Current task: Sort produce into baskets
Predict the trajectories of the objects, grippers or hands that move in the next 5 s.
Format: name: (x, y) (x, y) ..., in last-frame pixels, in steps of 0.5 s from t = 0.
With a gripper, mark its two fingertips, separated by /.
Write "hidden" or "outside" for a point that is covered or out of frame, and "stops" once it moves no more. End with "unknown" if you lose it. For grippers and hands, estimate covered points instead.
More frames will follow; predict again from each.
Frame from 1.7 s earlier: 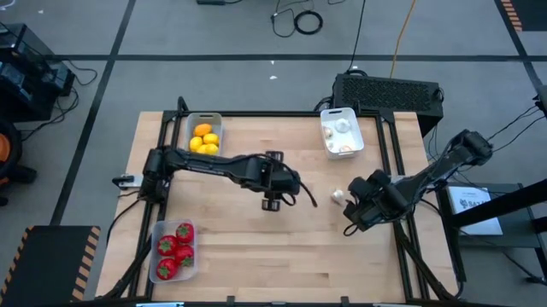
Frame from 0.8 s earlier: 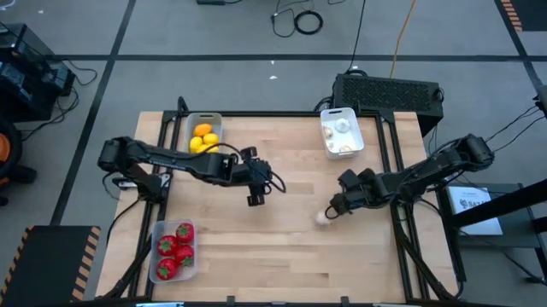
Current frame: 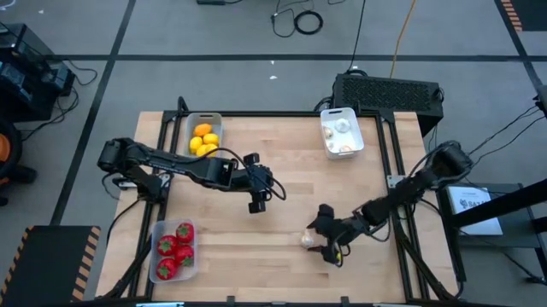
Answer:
white garlic bulb: (308, 240) (305, 241) (302, 242) (302, 230) (302, 230) (303, 230) (303, 230) hidden hidden hidden (333, 142)
robot's left gripper: (271, 177)/(273, 190) (274, 178)/(276, 190) (276, 182)/(277, 194) (284, 184)/(285, 196) (283, 184)/(284, 196) (284, 184)/(285, 196) (285, 184)/(286, 196) (285, 187)/(285, 199) (286, 186)/(287, 198) stops
robot's right gripper: (308, 249)/(307, 229) (303, 256)/(298, 236) (302, 254)/(298, 235) (304, 236)/(302, 223) (319, 216)/(319, 211) (308, 230)/(307, 220) (308, 234)/(306, 219) (309, 234)/(307, 226) (324, 209)/(324, 208) (340, 143)/(341, 143) (343, 138)/(346, 136)

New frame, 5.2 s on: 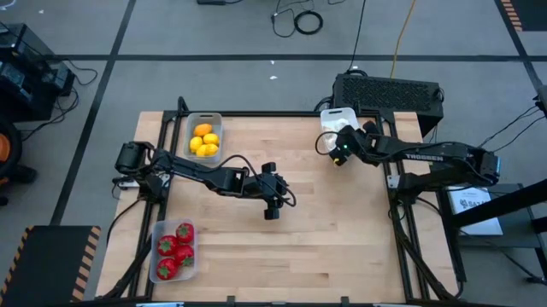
robot's left gripper: (289, 185)/(290, 198) (282, 180)/(282, 193) (255, 171)/(257, 184) (233, 169)/(238, 182) (216, 165)/(218, 171) (208, 164)/(209, 167) (214, 174)/(214, 175) (215, 176)/(215, 176) (216, 172)/(216, 172) stops
robot's right gripper: (342, 140)/(348, 135) (331, 156)/(337, 149) (335, 167)/(338, 160) (340, 179)/(342, 171) (342, 178)/(344, 170) (346, 179)/(346, 171) (343, 195)/(341, 186) (341, 189)/(341, 188) (347, 180)/(347, 180) stops

